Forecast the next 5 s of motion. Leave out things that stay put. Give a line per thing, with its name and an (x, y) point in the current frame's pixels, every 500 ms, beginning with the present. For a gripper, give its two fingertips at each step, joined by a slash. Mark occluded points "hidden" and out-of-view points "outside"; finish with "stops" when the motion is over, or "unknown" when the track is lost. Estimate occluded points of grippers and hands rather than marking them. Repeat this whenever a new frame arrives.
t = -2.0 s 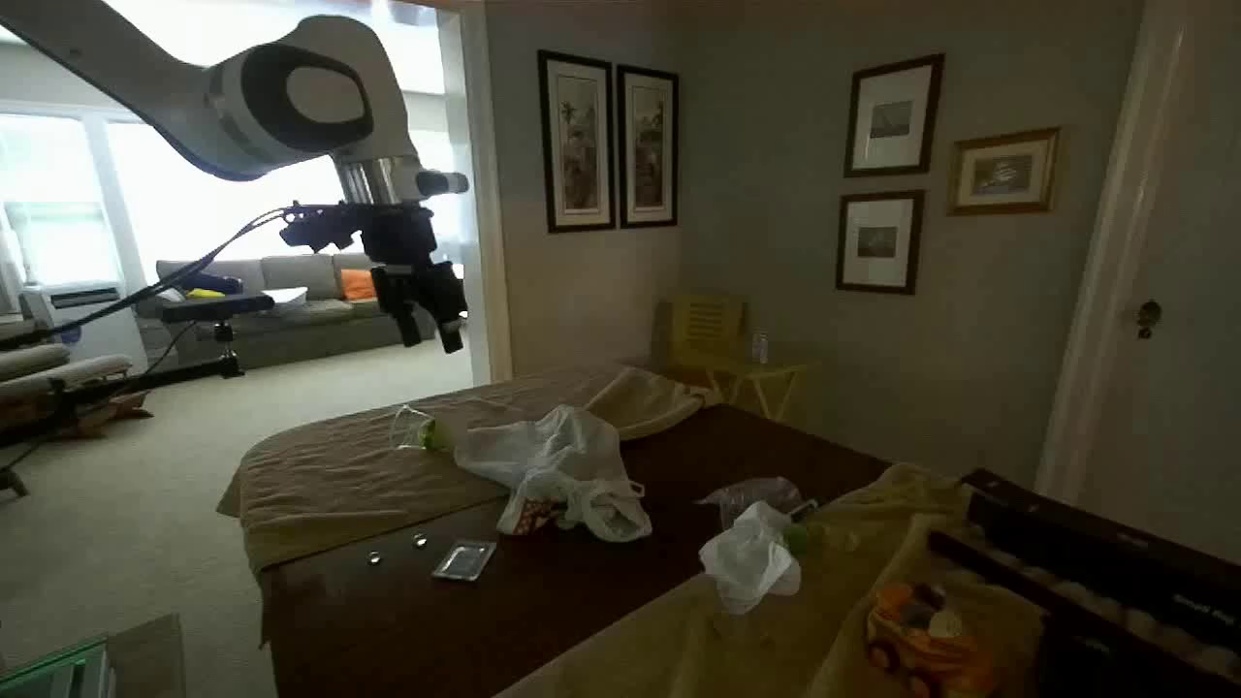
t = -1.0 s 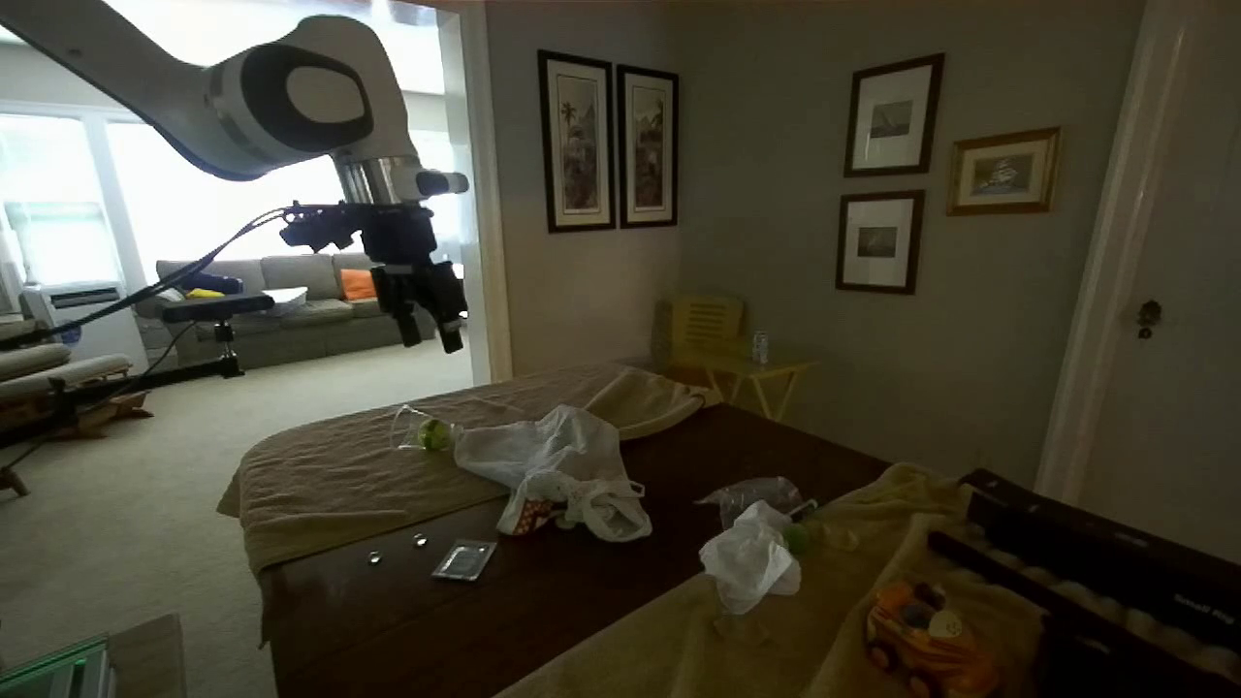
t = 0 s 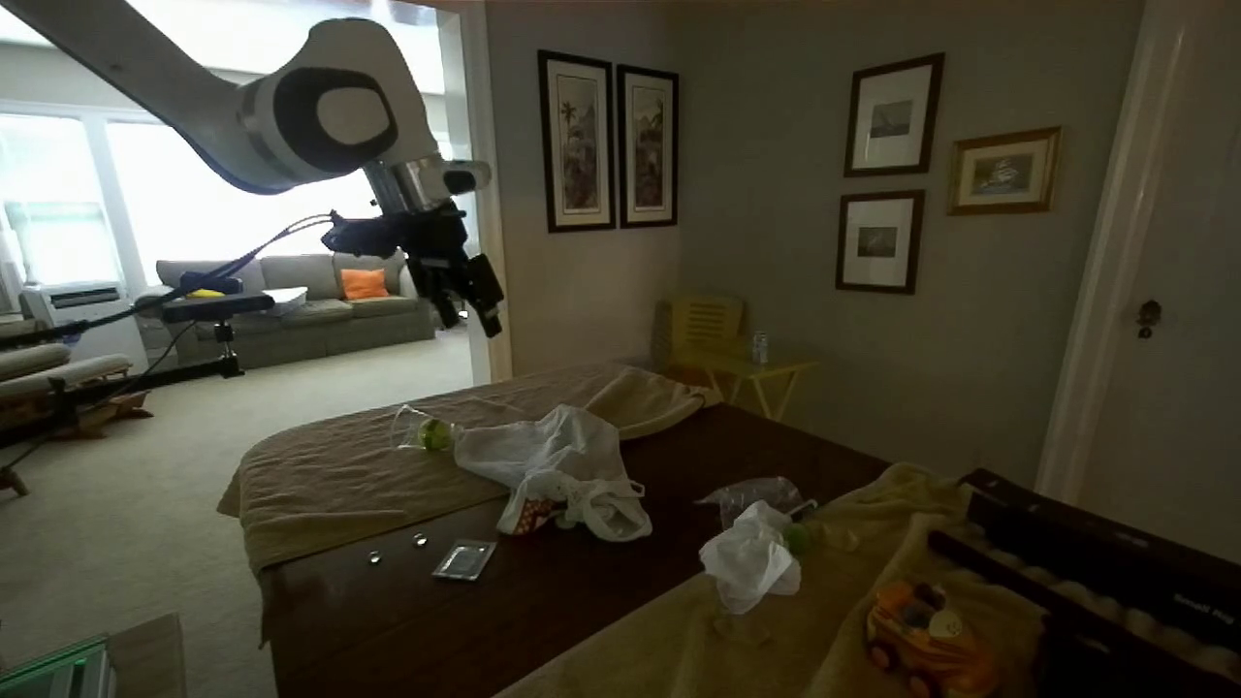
gripper: (494, 334)/(456, 327) (519, 330)/(479, 322) (526, 327)/(486, 323) (517, 322)/(479, 319) (513, 338)/(476, 334) (496, 340)/(460, 337) (460, 339)/(420, 340) (453, 349)/(411, 352) (454, 365)/(409, 369) stops

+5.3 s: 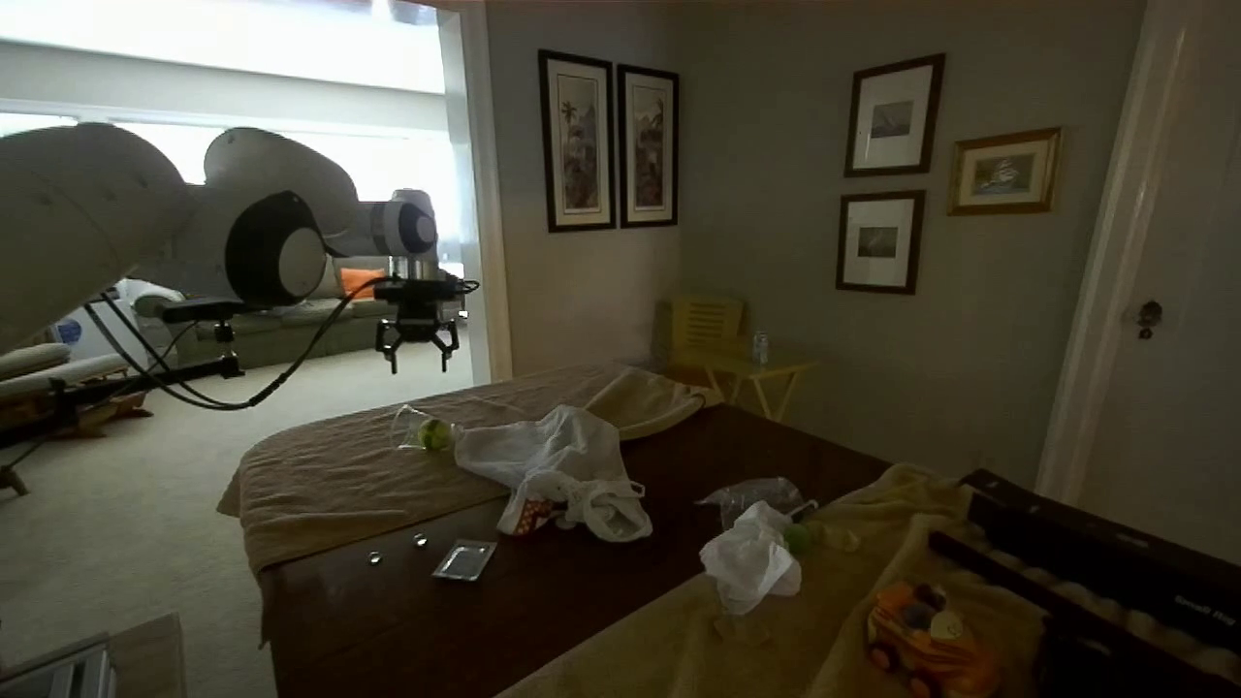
gripper: (445, 371)/(399, 374) (427, 395)/(381, 399) (413, 395)/(366, 406) (428, 383)/(385, 402) (439, 384)/(401, 406) (437, 385)/(400, 408) (429, 383)/(391, 404) (428, 385)/(391, 407) (436, 388)/(398, 410) (418, 395)/(376, 419) (416, 405)/(376, 431)

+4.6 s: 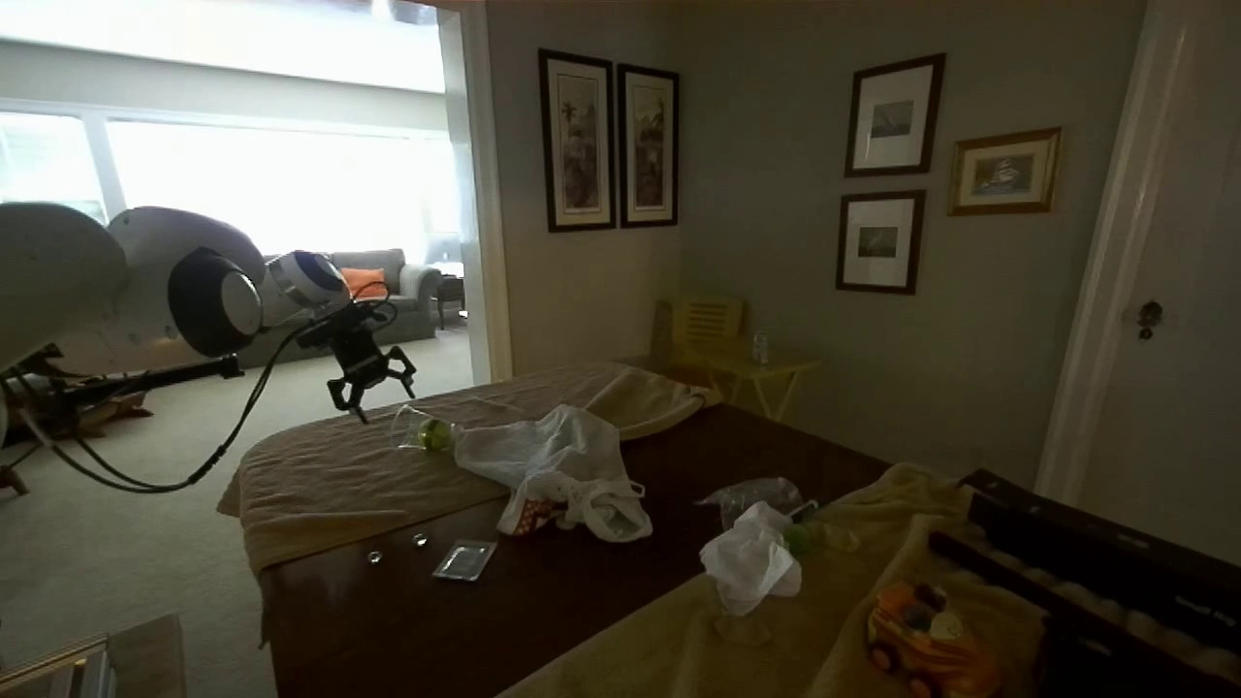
clear glass containing a green ball: (423, 430) (423, 430) (423, 430) (424, 430) (426, 429) (428, 429) (435, 426) (444, 422) (459, 412) (452, 409) (433, 398)
gripper: (413, 396)/(371, 421) (420, 409)/(382, 435) (433, 412)/(398, 441) (423, 399)/(389, 428) (432, 389)/(401, 417) (442, 398)/(425, 415) (439, 411)/(438, 412) (450, 405)/(449, 406) (473, 396)/(472, 397) (466, 396)/(465, 396) (450, 386)/(450, 386)

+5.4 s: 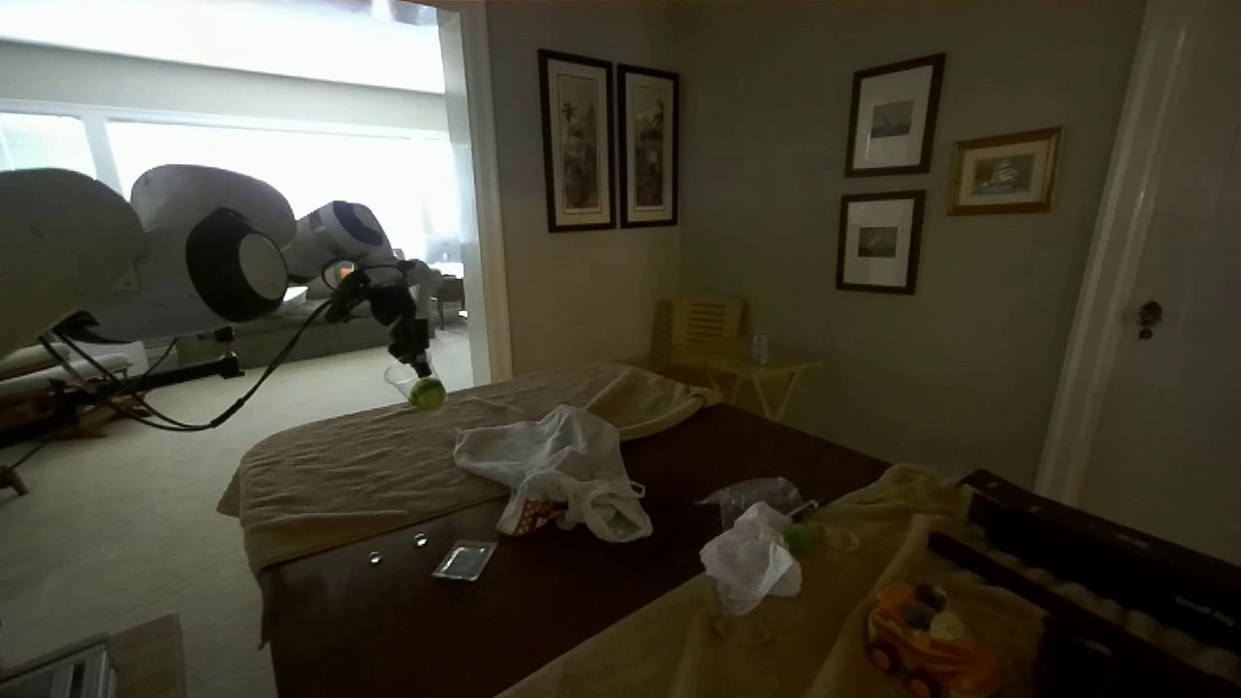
clear glass containing a green ball: (417, 388) (430, 364) (452, 355) (459, 369) (474, 367) (494, 365) (521, 366) (539, 366) (580, 374) (641, 391) (663, 403)
gripper: (428, 374)/(427, 375) (436, 351)/(435, 351) (459, 343)/(458, 343) (467, 360)/(466, 360) (468, 364)/(467, 364) (502, 358)/(501, 358) (531, 364)/(530, 363) (540, 364)/(540, 364) (577, 369)/(577, 369) (637, 386)/(638, 386) (658, 394)/(659, 393)

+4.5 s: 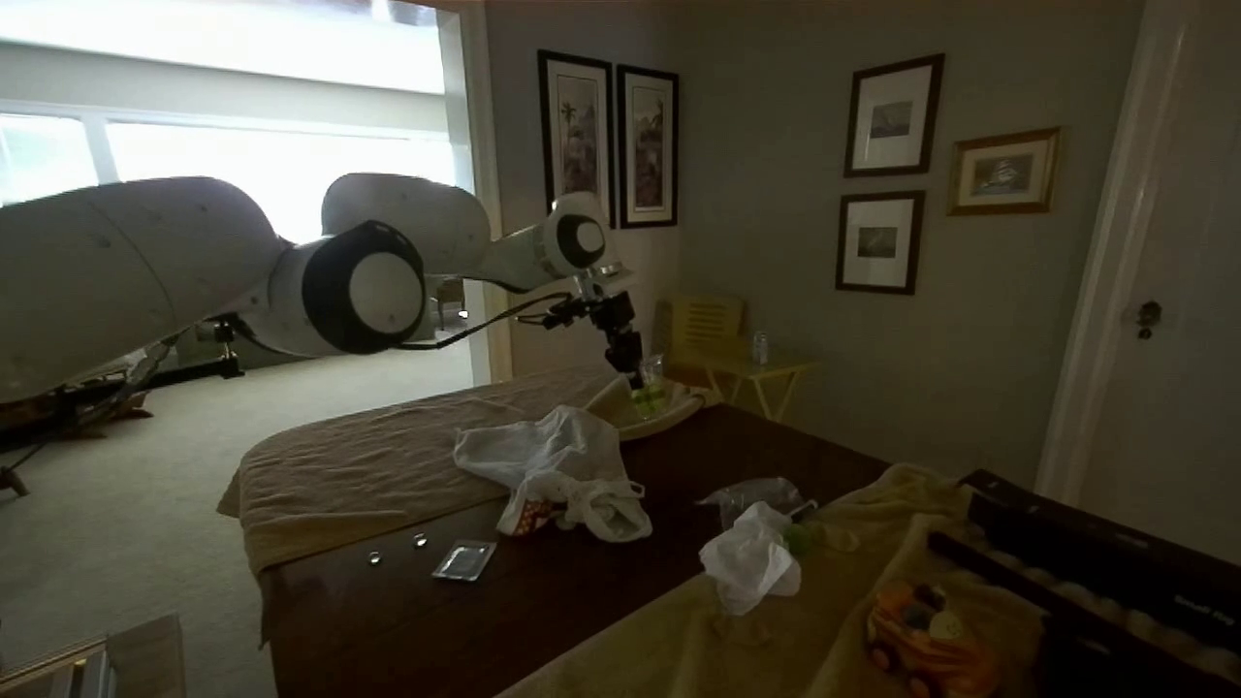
clear glass containing a green ball: (646, 392) (664, 404) (671, 418) stops
gripper: (640, 387)/(640, 386) (659, 395)/(659, 394) (658, 424)/(659, 423) (656, 434)/(657, 433) (655, 436)/(656, 436) (649, 417)/(650, 417) (651, 414)/(652, 413) (649, 420)/(650, 420) (651, 432)/(652, 431) (651, 435)/(660, 426) (648, 429)/(669, 406)

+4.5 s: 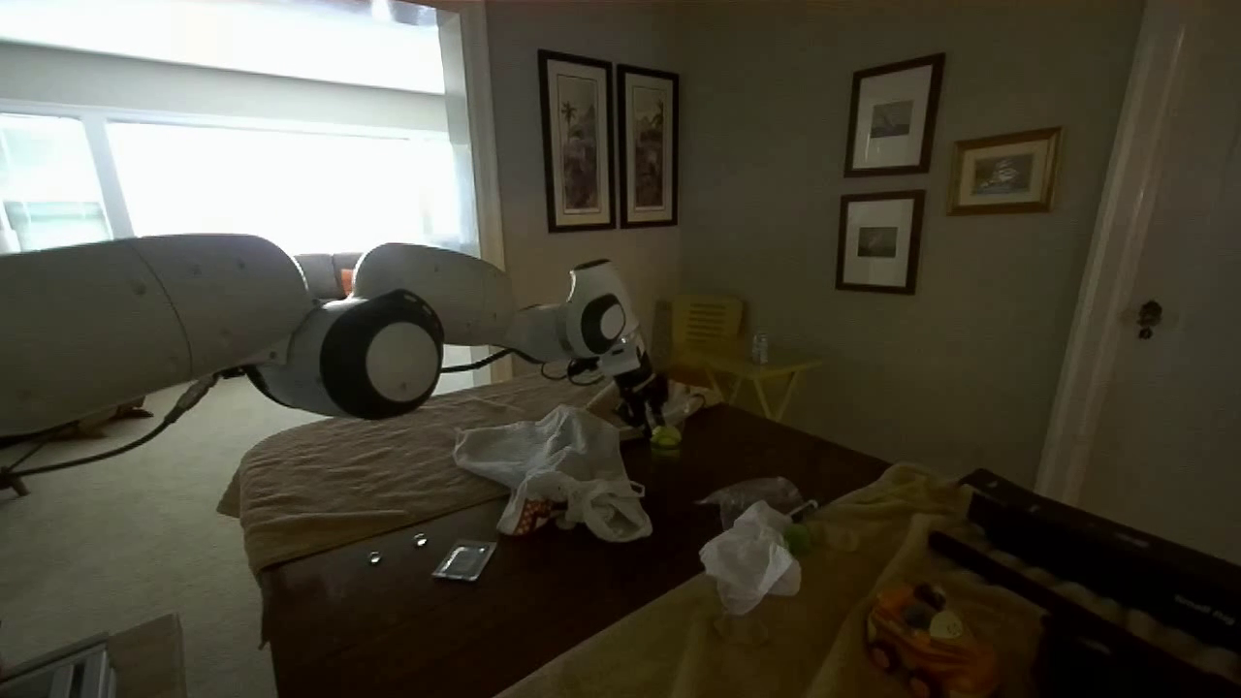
gripper: (650, 435)/(661, 425) (647, 427)/(668, 404) (624, 364)/(639, 346) (616, 338)/(616, 329) (621, 337)/(606, 335) (625, 339)/(610, 338) (679, 339)/(655, 329) (676, 361)/(647, 350) (672, 365)/(642, 356) (674, 361)/(643, 353) (693, 379)/(652, 370)

